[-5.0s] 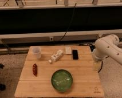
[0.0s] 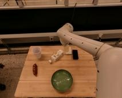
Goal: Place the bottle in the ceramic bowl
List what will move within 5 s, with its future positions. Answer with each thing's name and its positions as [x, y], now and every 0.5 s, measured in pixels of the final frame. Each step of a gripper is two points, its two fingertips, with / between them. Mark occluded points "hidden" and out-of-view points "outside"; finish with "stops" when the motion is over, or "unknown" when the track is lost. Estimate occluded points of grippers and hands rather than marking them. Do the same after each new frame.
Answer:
robot's right gripper: [67, 52]/[61, 42] [65, 52]/[59, 42] [63, 52]/[57, 42] [62, 52]/[56, 43] [62, 52]/[55, 44] [61, 54]/[54, 46] [61, 56]/[54, 48] [61, 57]/[54, 50] [61, 58]/[54, 51] stops

